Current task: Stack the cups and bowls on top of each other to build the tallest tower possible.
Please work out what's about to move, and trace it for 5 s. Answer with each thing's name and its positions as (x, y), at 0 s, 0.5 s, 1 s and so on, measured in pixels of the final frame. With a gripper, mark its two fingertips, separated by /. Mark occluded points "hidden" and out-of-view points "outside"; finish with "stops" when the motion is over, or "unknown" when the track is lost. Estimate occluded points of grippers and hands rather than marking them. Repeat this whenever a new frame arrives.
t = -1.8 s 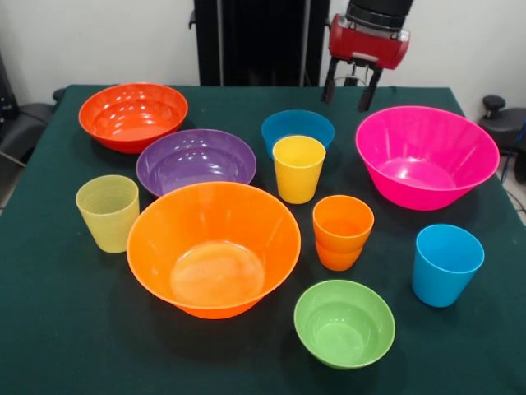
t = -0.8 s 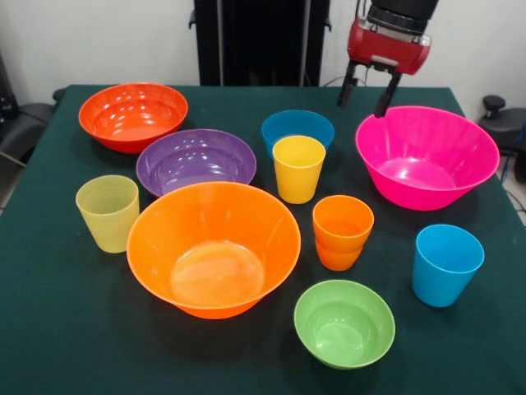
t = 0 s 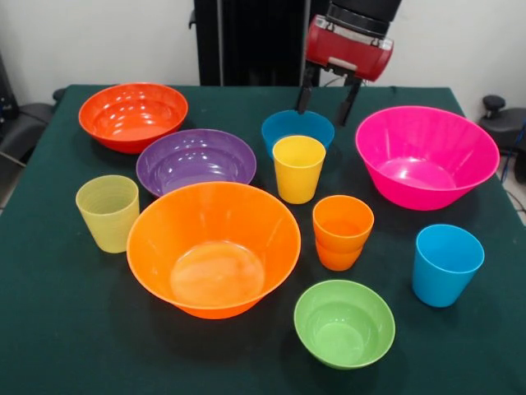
gripper: (337, 126)/(308, 116) (337, 130)/(308, 120) (336, 134)/(306, 123) (335, 141)/(306, 131) (340, 150)/(311, 139) (345, 161)/(315, 150) (341, 162)/(311, 151) (318, 170)/(288, 158) (313, 179)/(283, 167) (326, 177)/(297, 166) (354, 165)/(323, 153)

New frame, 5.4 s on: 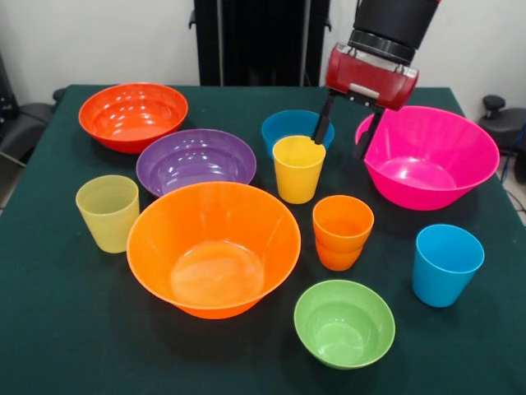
gripper: (357, 159)/(326, 147) (354, 154)/(323, 143) (341, 152)/(311, 140) (302, 153)/(273, 140) (308, 157)/(280, 144) (314, 158)/(286, 146) (313, 158)/(285, 145) (310, 164)/(283, 152) (313, 168)/(287, 156) (334, 167)/(307, 154) (343, 164)/(317, 151)

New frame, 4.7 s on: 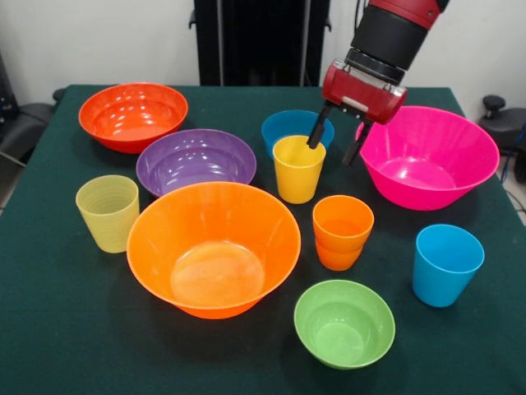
bright yellow cup: (298, 169) (298, 169) (297, 168) (288, 166) (288, 165) (293, 165) stops
gripper: (345, 164)/(318, 151) (341, 164)/(315, 151) (331, 167)/(305, 153) (299, 179)/(276, 165) (296, 185)/(272, 170) (311, 184)/(288, 170) (331, 182)/(306, 168) (331, 180)/(306, 166) stops

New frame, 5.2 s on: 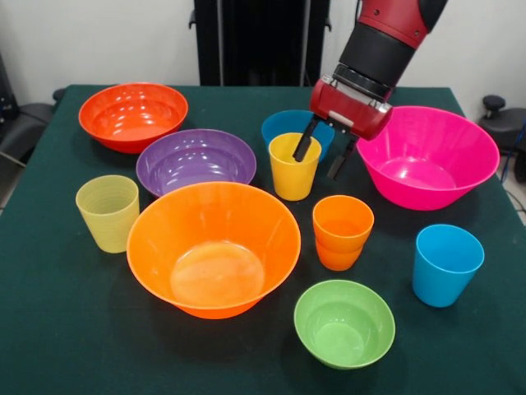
gripper: (329, 178)/(303, 164) (322, 178)/(297, 164) (303, 182)/(278, 168) (303, 182)/(279, 168) (329, 178)/(303, 164) (358, 154)/(331, 141) (347, 135)/(321, 122) (315, 136)/(290, 122) (307, 146)/(283, 132) (305, 153)/(282, 139) (301, 156)/(279, 142)

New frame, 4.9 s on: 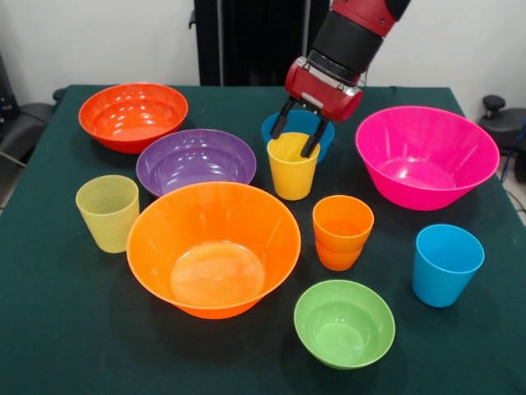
bright yellow cup: (293, 165) (294, 165) (294, 165) (294, 165) (292, 165) (293, 165) (293, 165) (285, 165) (282, 166) stops
gripper: (302, 155)/(280, 141) (301, 158)/(278, 144) (303, 159)/(280, 145) (304, 159)/(281, 145) (320, 156)/(296, 143) (333, 155)/(309, 142) (331, 155)/(307, 142) (310, 170)/(288, 157) (300, 188)/(278, 174) stops

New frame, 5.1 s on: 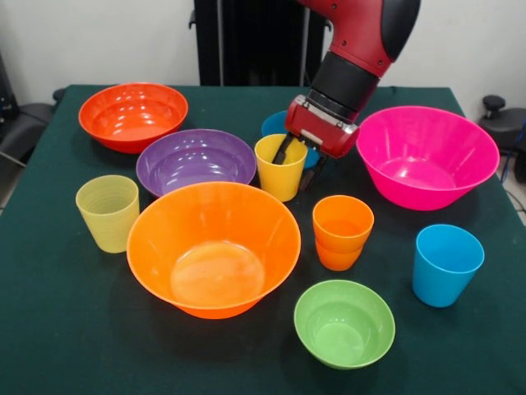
gripper: (301, 190)/(279, 176) (301, 199)/(278, 185) stops

